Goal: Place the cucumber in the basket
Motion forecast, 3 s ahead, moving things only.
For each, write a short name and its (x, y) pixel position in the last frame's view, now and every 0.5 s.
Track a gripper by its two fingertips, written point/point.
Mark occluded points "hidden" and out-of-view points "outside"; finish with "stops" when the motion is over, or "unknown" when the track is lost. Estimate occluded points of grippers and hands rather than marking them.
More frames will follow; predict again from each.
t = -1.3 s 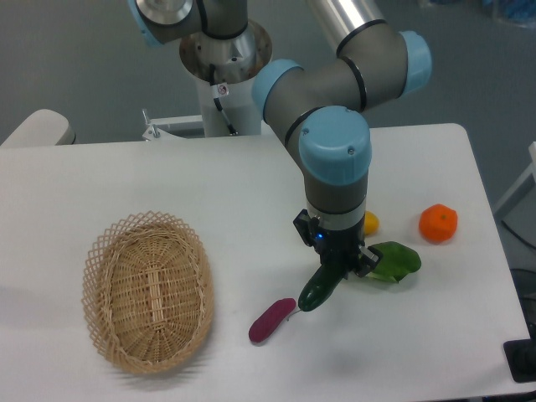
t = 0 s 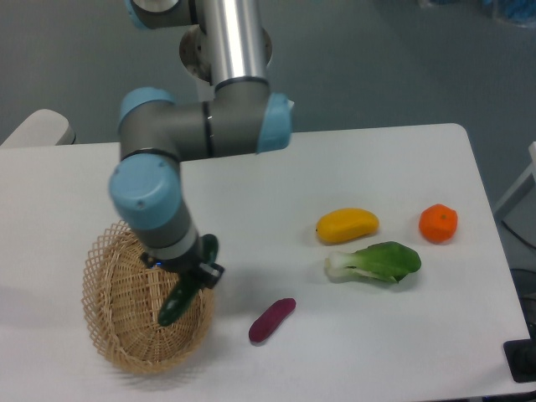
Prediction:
dark green cucumber: (188, 280) (163, 280) (151, 282) stops
gripper: (200, 283)/(183, 275) (164, 281)/(146, 276) (162, 283)/(143, 277) (174, 292)/(131, 278) (207, 311)/(164, 289) (293, 304)/(251, 273) (361, 273)/(325, 235)

